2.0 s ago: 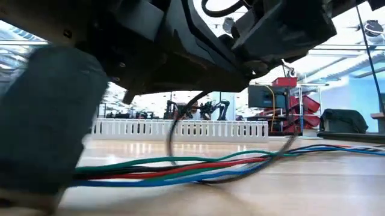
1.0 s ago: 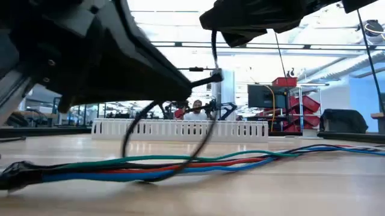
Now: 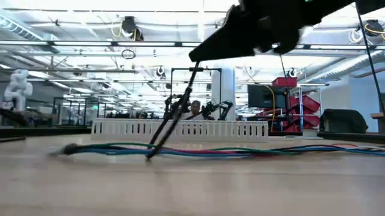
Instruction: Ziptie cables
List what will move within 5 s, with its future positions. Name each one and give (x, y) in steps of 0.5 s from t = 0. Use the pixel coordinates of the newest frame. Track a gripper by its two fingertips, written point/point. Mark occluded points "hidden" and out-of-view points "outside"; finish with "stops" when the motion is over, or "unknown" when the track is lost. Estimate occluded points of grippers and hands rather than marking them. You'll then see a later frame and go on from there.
multicolored cable bundle: (232, 152) (247, 149) (245, 149) (244, 149) (244, 149) (244, 149) (232, 149) (231, 150) (229, 151) (229, 152) (224, 153)
black zip tie: (173, 115) (168, 109) (168, 109) (167, 108) (170, 111) (174, 114) (173, 72) (164, 81) (155, 90) (143, 110) (136, 123)
left gripper: outside (180, 76)/(183, 70) (182, 87)/(186, 81) (183, 97)/(188, 92) (181, 95)/(186, 90) (165, 119)/(171, 114) (138, 131)/(149, 128) (134, 140)/(147, 137) (130, 149)/(144, 145) (126, 156)/(142, 152) (121, 114)/(136, 110)
right gripper: (194, 61)/(189, 55) (186, 56)/(183, 51) (187, 52)/(184, 46) (188, 47)/(185, 42) (189, 48)/(186, 43) (193, 47)/(189, 41) (243, 0)/(239, 0) outside outside outside outside

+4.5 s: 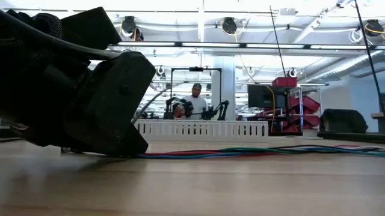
multicolored cable bundle: (229, 152) (224, 153) (220, 154) (218, 153) (215, 152) stops
black zip tie: (143, 110) (136, 123) (131, 134) (128, 135) (123, 135) stops
black zip tie: (9, 140) (9, 140) (9, 140) (9, 140) (9, 140) (9, 140) (9, 140) (9, 140) (9, 140) (9, 140) (42, 106)
left gripper: (126, 156)/(142, 152) (121, 114)/(136, 110) (113, 85)/(128, 82) (84, 121)/(107, 118) (60, 133)/(83, 129) (61, 107)/(67, 103) (41, 122)/(50, 117) (21, 138)/(33, 131) (25, 140)/(31, 137) (26, 140)/(31, 139) (88, 95)/(93, 93)
right gripper: outside outside (299, 104)/(294, 99) (287, 128)/(282, 124) (282, 136)/(277, 132) (287, 115)/(282, 109) (297, 109)/(292, 103) (307, 103)/(301, 97) (311, 103)/(306, 97) stops

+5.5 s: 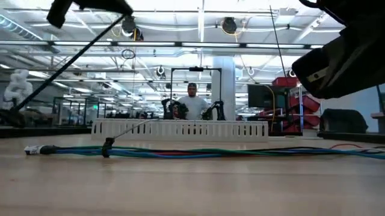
multicolored cable bundle: (214, 152) (214, 152) (214, 152) (214, 152) (214, 152) (214, 152) (214, 152) (215, 153) (218, 153) (221, 152) (220, 144)
black zip tie: (122, 134) (122, 134) (123, 135) (124, 135) (125, 135) (125, 135) (125, 135) (128, 135) (132, 136) (137, 137) (138, 147)
black zip tie: (65, 66) (51, 49) (118, 36) (185, 23) (213, 61) (196, 96) (192, 104) (193, 106) (195, 106) (201, 105) (215, 121)
left gripper: (127, 15)/(132, 12) outside outside outside (220, 29)/(224, 25) (219, 48)/(223, 44) (224, 58)/(228, 54) (227, 60)/(231, 56) (228, 62)/(232, 58) (229, 63)/(234, 59) (228, 67)/(233, 63)
right gripper: (320, 99)/(314, 94) (320, 99)/(314, 94) (327, 100)/(320, 95) (334, 101)/(327, 96) (337, 102)/(330, 97) (316, 110)/(310, 103) (295, 141)/(280, 130) (295, 151)/(282, 140) (301, 153)/(291, 146) (309, 146)/(302, 141) (301, 98)/(294, 94)

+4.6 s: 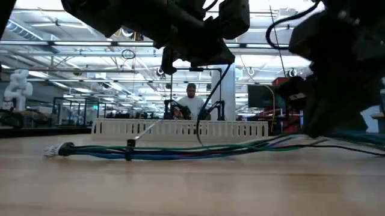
multicolored cable bundle: (223, 149) (220, 142) (220, 149) (217, 150) (215, 152) (210, 154) (205, 156) (200, 158) (208, 156) (210, 145) (223, 106)
black zip tie: (138, 137) (138, 149) (145, 152) (136, 152) (127, 152) (123, 153) (120, 153) (120, 154) (130, 154) (138, 148) (143, 120)
black zip tie: (206, 104) (218, 125) (221, 103) (205, 100) (190, 96) (173, 99) (155, 106) (144, 110) (145, 109) (149, 113) (163, 99)
left gripper: (230, 63)/(234, 59) (228, 68)/(232, 64) (232, 34)/(236, 29) (225, 33)/(230, 29) (219, 33)/(224, 29) (209, 41)/(214, 37) (195, 54)/(200, 50) (186, 62)/(192, 58) (186, 61)/(191, 57) (188, 64)/(192, 60) (189, 68)/(194, 64)
right gripper: (312, 137)/(305, 132) (298, 88)/(291, 84) (315, 97)/(307, 92) (312, 108)/(305, 104) (310, 120)/(303, 115) (277, 136)/(268, 128) (223, 154)/(209, 142) (187, 164)/(176, 153) (196, 162)/(189, 153) (201, 144)/(193, 136) (212, 92)/(204, 85)

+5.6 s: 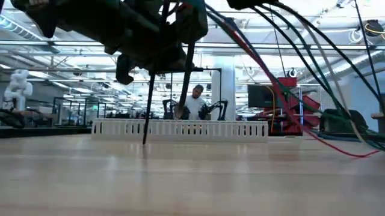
multicolored cable bundle: (253, 39) (241, 58) (230, 77) (220, 101) (210, 130) (201, 153) (199, 155) (196, 159) (196, 160) (198, 160) (215, 167)
black zip tie: (154, 69) (155, 81) (156, 94) (147, 113) (133, 136) (122, 155) (120, 158) (119, 164) (119, 165) (119, 166) (121, 175)
black zip tie: (189, 66) (199, 100) (209, 134) (212, 147) (209, 147) (205, 149) (200, 156) (197, 154) (210, 146) (203, 149) (192, 151)
left gripper: (189, 71)/(194, 67) (195, 75)/(200, 71) (201, 79)/(206, 75) (205, 80)/(209, 76) (206, 78)/(210, 74) (208, 77)/(212, 72) (214, 75)/(219, 70) (225, 67)/(231, 61) (230, 57)/(234, 53) (218, 72)/(223, 67) (208, 73)/(213, 66)
right gripper: (238, 9)/(230, 4) (229, 35)/(221, 28) (220, 61)/(212, 52) (233, 86)/(220, 76) (261, 112)/(239, 101) (283, 133)/(254, 120) outside outside outside outside outside

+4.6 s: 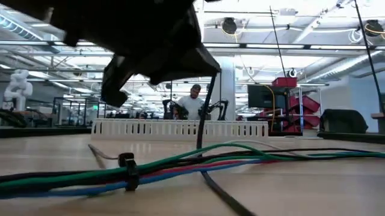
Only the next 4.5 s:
multicolored cable bundle: (199, 160) (220, 169) (229, 170) (227, 171) (226, 171) (224, 172) (220, 172) (217, 172) (224, 173) (232, 173)
black zip tie: (119, 166) (122, 177) (128, 179) (127, 179) (126, 179) (123, 179) (117, 178) (111, 178) (118, 179) (125, 181)
black zip tie: (200, 150) (190, 151) (196, 155) (196, 155) (197, 156) (194, 157) (187, 159) (180, 161) (189, 155) (199, 150)
left gripper: (215, 76)/(220, 71) (206, 73)/(211, 65) (212, 85)/(219, 77) (214, 87)/(221, 79) (217, 89)/(223, 81) (218, 90)/(224, 82) (218, 90)/(224, 82) (218, 90)/(224, 82) (222, 81)/(228, 73) (226, 72)/(232, 64)

